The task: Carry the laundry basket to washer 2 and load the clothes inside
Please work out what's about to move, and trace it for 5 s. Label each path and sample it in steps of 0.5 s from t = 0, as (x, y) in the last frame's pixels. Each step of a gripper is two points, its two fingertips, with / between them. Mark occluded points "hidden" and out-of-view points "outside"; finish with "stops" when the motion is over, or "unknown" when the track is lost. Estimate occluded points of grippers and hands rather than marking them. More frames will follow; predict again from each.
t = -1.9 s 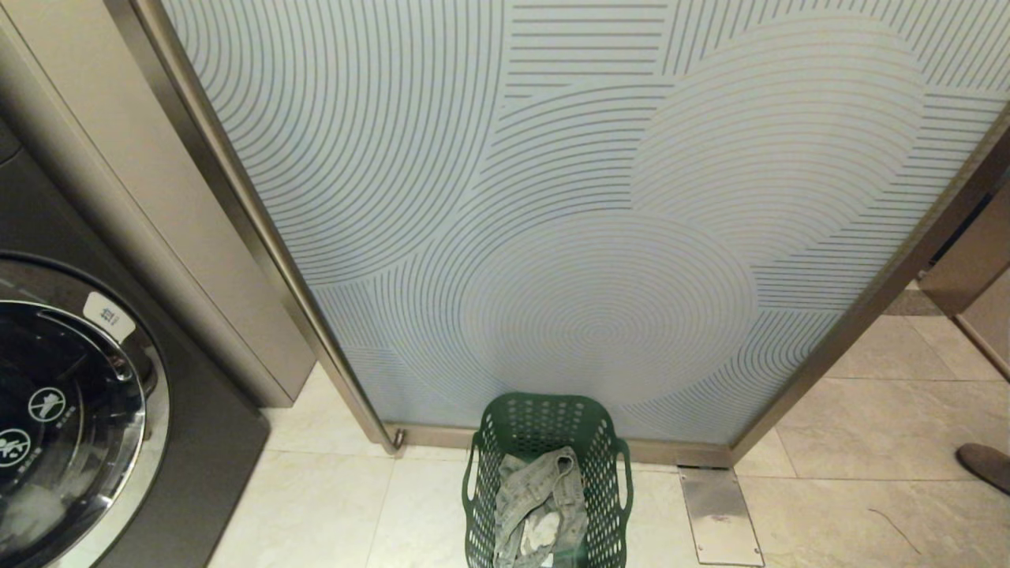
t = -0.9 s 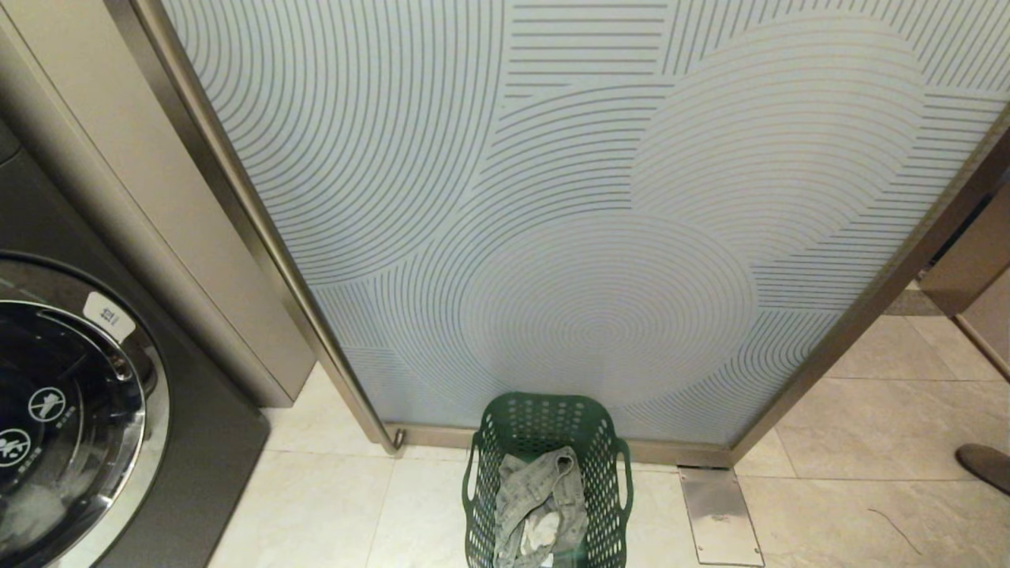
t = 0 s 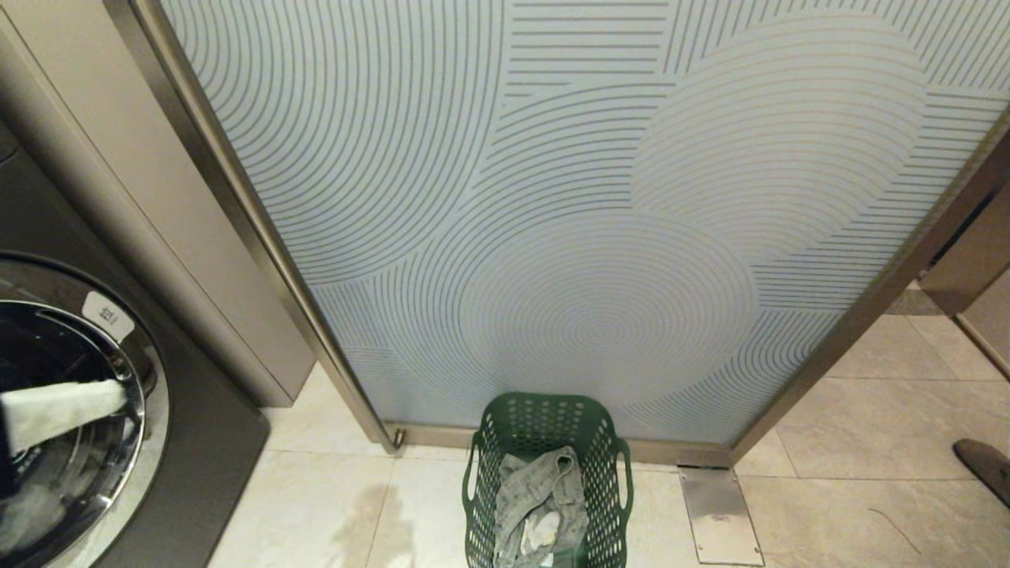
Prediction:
green laundry basket with clothes: (548, 494) (548, 494) (548, 494) (548, 494) (548, 494) (548, 491) (548, 488) (548, 480) (549, 465) (550, 451) (551, 442)
robot's left gripper: (126, 385)/(129, 385) (319, 371)/(321, 371) (350, 385)/(352, 385) (367, 433)/(369, 434) (422, 479)/(424, 480) (426, 487)/(428, 487) (423, 486)/(425, 486) stops
robot's right gripper: outside (827, 311)/(830, 311) (732, 354)/(735, 354) (672, 415)/(674, 415) (666, 446)/(668, 446) (669, 450)/(671, 450) (672, 445)/(674, 445) (672, 443)/(674, 443) (673, 441)/(675, 441) stops

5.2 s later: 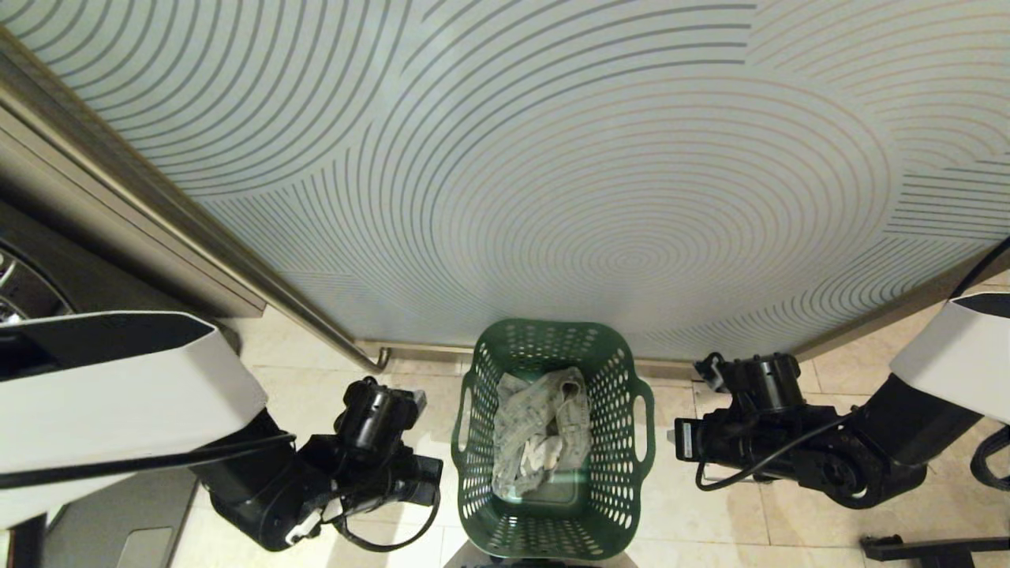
robot's left gripper: (425, 470)/(427, 470) (446, 462)/(448, 463) (452, 431)/(485, 437) (443, 431)/(491, 439) (438, 440)/(487, 446) (440, 452)/(492, 459) (450, 454)/(501, 461) (461, 459)/(512, 469) (462, 460)/(513, 469) stops
robot's right gripper: (674, 433)/(676, 433) (661, 412)/(671, 413) (634, 386)/(672, 391) (619, 379)/(668, 385) (618, 391)/(676, 399) (615, 404)/(674, 411) (599, 396)/(653, 402) (592, 384)/(646, 395) (577, 388)/(630, 401) (572, 399)/(624, 412) (568, 395)/(618, 407)

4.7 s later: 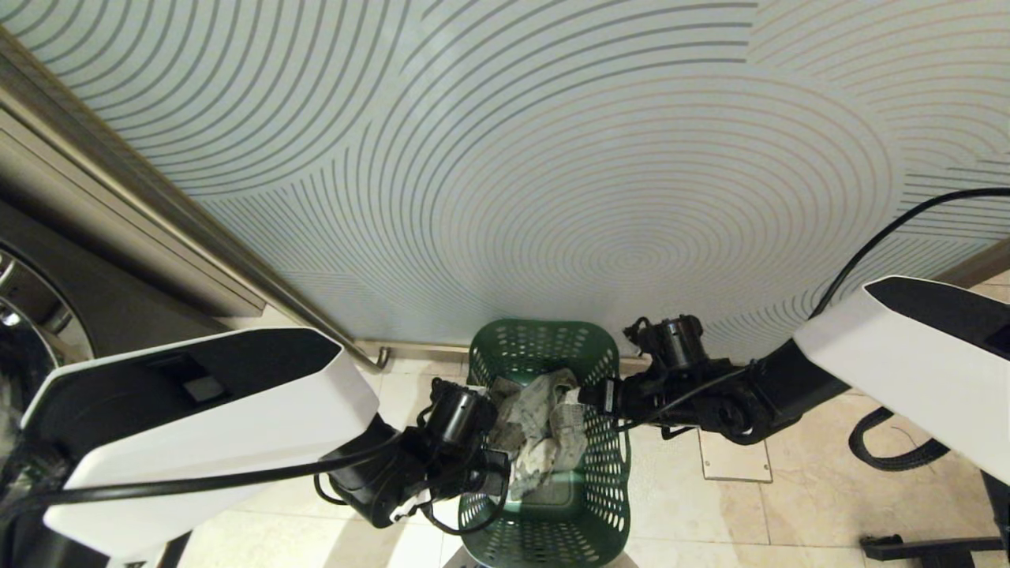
robot's left gripper: (465, 462)/(517, 471) (467, 465)/(519, 474) (475, 458)/(527, 462) (477, 446)/(526, 443) (481, 451)/(531, 443) (485, 460)/(537, 451) (489, 463)/(541, 455) (494, 470)/(548, 463) (492, 471)/(547, 469) (494, 465)/(549, 466) (500, 453)/(552, 455)
robot's right gripper: (569, 394)/(620, 407) (568, 395)/(618, 407) (569, 401)/(619, 412) (567, 403)/(617, 413) (568, 406)/(618, 416) (569, 407)/(619, 418) (580, 412)/(611, 419) (595, 415)/(599, 416) stops

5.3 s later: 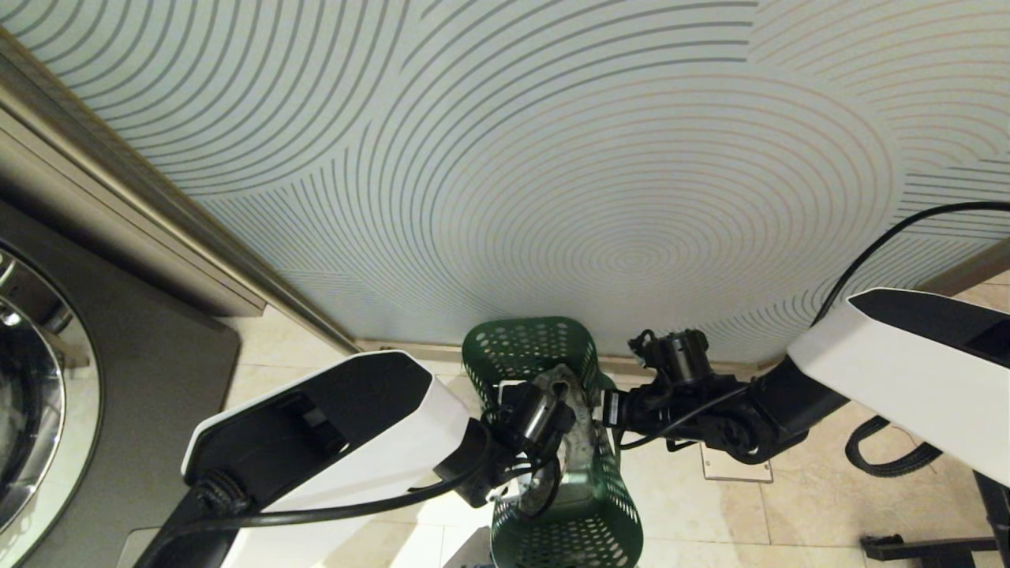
green laundry basket with clothes: (551, 448) (556, 449) (561, 451) (567, 452) (572, 452) (577, 453) (575, 453) (573, 452) (575, 457) (575, 468) (574, 480)
robot's left gripper: (500, 454)/(552, 455) (502, 454)/(555, 456) (515, 455)/(547, 456) (531, 457)/(536, 457) (536, 450)/(541, 451) (532, 459)/(537, 460) (540, 475)/(546, 476) (543, 484)/(549, 485) stops
robot's right gripper: (596, 410)/(600, 411) (598, 413)/(602, 414) (599, 415)/(603, 416) (600, 417)/(605, 418) (605, 418)/(609, 419) (613, 429)/(617, 430) (610, 429)/(614, 430) (606, 428)/(610, 428) (604, 422)/(609, 422) stops

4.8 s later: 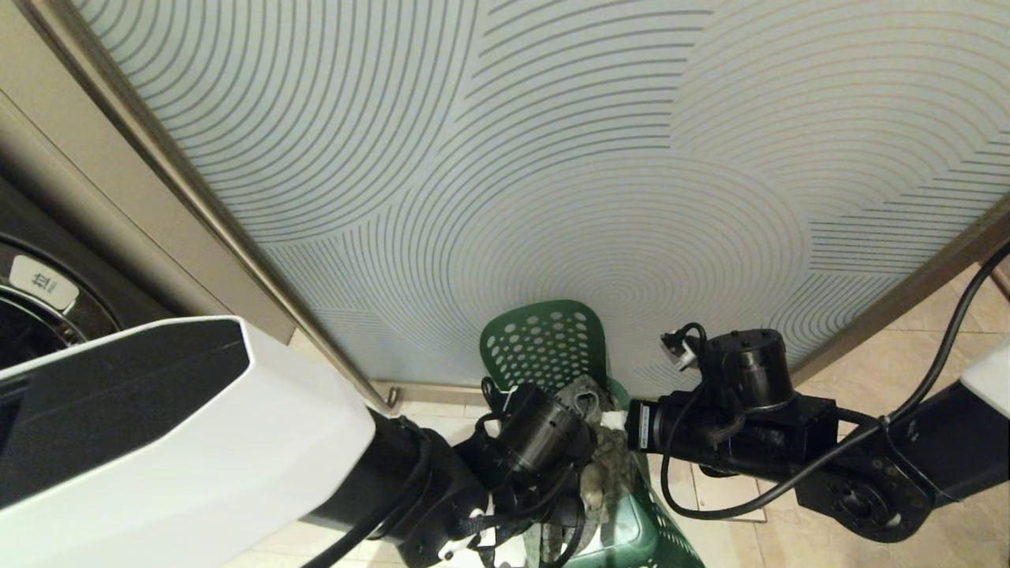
green laundry basket with clothes: (574, 475) (573, 487) (570, 507) (570, 513) (568, 516) (568, 518) (568, 519) (568, 523) (568, 527) stops
robot's left gripper: (549, 486)/(556, 487) (557, 497)/(563, 498) (575, 517)/(582, 518) (586, 523)/(593, 523) (589, 525)/(596, 525) (593, 522)/(600, 522) stops
robot's right gripper: (603, 416)/(607, 416) (602, 426)/(606, 426) (600, 432)/(605, 432) (600, 432)/(605, 432) (600, 434)/(604, 434) (599, 433)/(603, 433) (599, 430)/(603, 430) (603, 443)/(607, 443) (601, 449)/(605, 448) (600, 462)/(605, 461) (600, 465)/(605, 463)

